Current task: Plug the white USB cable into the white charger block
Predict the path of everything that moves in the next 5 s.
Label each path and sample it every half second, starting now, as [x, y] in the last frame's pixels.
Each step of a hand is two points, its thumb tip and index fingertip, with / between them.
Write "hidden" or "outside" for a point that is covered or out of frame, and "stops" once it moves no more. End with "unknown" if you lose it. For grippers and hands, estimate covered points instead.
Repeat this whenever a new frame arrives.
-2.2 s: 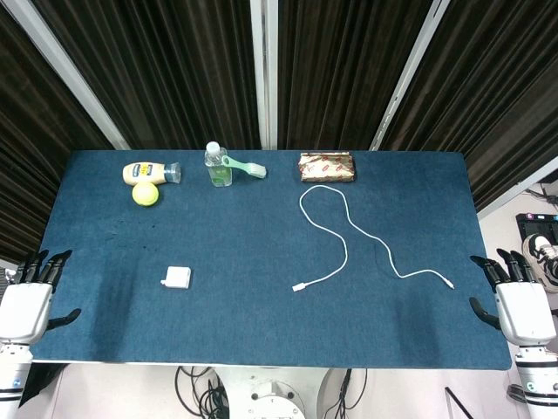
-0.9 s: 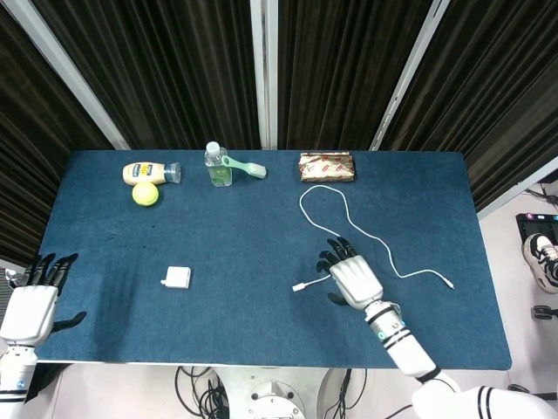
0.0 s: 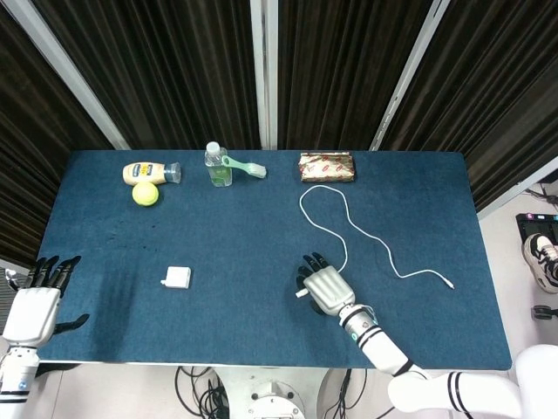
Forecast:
white USB cable: [357, 233] [359, 234] [360, 235] [360, 235] [360, 235] [361, 234] [364, 233] [368, 231] stops
left robot hand: [89, 315]/[80, 257] [90, 316]/[82, 257] [91, 318]/[82, 258] [91, 317]/[82, 258] [92, 317]/[82, 258] [95, 314]/[88, 254] [129, 296]/[139, 238] [153, 293]/[170, 243] [173, 294]/[194, 254] [173, 292]/[189, 261] [176, 290]/[192, 260]
right robot hand: [310, 300]/[298, 285] [326, 306]/[314, 294] [333, 306]/[321, 296] [332, 306]/[320, 297] [332, 306]/[319, 297] [337, 301]/[324, 291] [352, 289]/[343, 279] [366, 274]/[359, 263] [379, 259]/[373, 248] stops

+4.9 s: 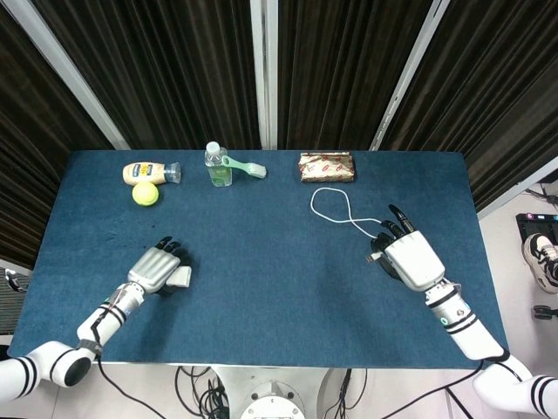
white charger block: [178, 277] [188, 272] [217, 260] [242, 247] [250, 237] [254, 235] stops
white USB cable: [371, 230] [368, 230] [363, 230] [358, 229] [356, 227] [354, 226] stops
left robot hand: [174, 291]/[190, 261] [183, 286]/[199, 257] [214, 275]/[227, 244] [239, 262]/[248, 227] [248, 253]/[255, 218] [252, 251]/[261, 216] [256, 251]/[264, 217] stops
right robot hand: [378, 259]/[372, 249] [372, 261]/[367, 250] [337, 255]/[334, 243] [307, 248]/[304, 237] [295, 239]/[293, 227] [286, 238]/[284, 226] [280, 238]/[278, 227] [278, 238]/[276, 227] stops

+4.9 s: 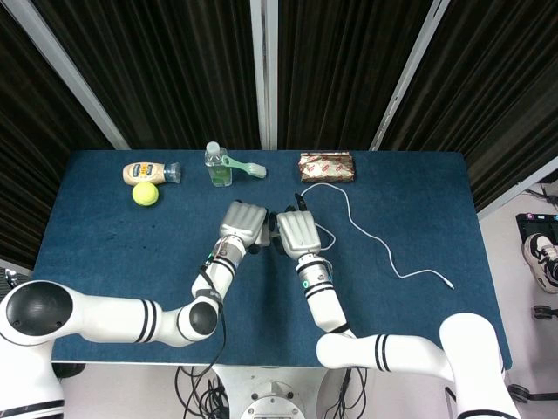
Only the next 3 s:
white charger block: [259, 235] [258, 235] [257, 234] [257, 235] [255, 237] [242, 245] [232, 256]
left robot hand: [258, 250]/[268, 216] [257, 250]/[266, 216] [255, 251]/[265, 216] [256, 252]/[266, 217] [255, 252]/[265, 217] [241, 261]/[252, 225] [217, 258]/[225, 213]
right robot hand: [274, 239]/[272, 228] [274, 241]/[271, 226] [284, 248]/[276, 222] [281, 242]/[279, 229] [279, 242]/[277, 230] [310, 266]/[302, 214] [377, 262]/[378, 207]

